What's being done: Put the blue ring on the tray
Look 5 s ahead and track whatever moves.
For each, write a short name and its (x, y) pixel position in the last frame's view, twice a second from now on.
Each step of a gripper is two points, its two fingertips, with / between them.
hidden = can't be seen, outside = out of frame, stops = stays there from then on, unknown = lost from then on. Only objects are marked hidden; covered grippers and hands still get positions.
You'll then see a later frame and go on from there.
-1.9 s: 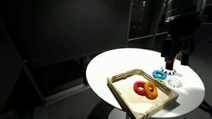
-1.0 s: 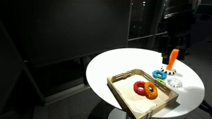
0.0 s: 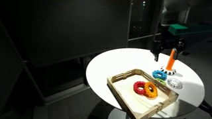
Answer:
gripper: (175, 60)/(157, 61) (176, 59)/(158, 60) (177, 61)/(160, 61) (178, 68)/(162, 66) (182, 72)/(166, 71) (182, 73)/(166, 71) (180, 72)/(164, 71) (177, 74)/(162, 72) (175, 75)/(161, 73) (173, 76)/(162, 75) (169, 75)/(164, 74)

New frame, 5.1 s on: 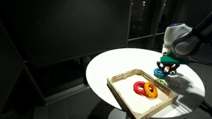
blue ring: (161, 73) (156, 66) (153, 65) (153, 65) (149, 66) (142, 70) (140, 76) (139, 80) stops
gripper: (168, 74)/(163, 74) (164, 68)/(159, 67) (160, 66)/(155, 66) (161, 67)/(155, 66) (157, 68)/(152, 67) (149, 71)/(144, 71) (147, 77)/(142, 77) (148, 78)/(140, 77) (150, 74)/(137, 74) (155, 69)/(142, 70) (167, 62)/(153, 64)

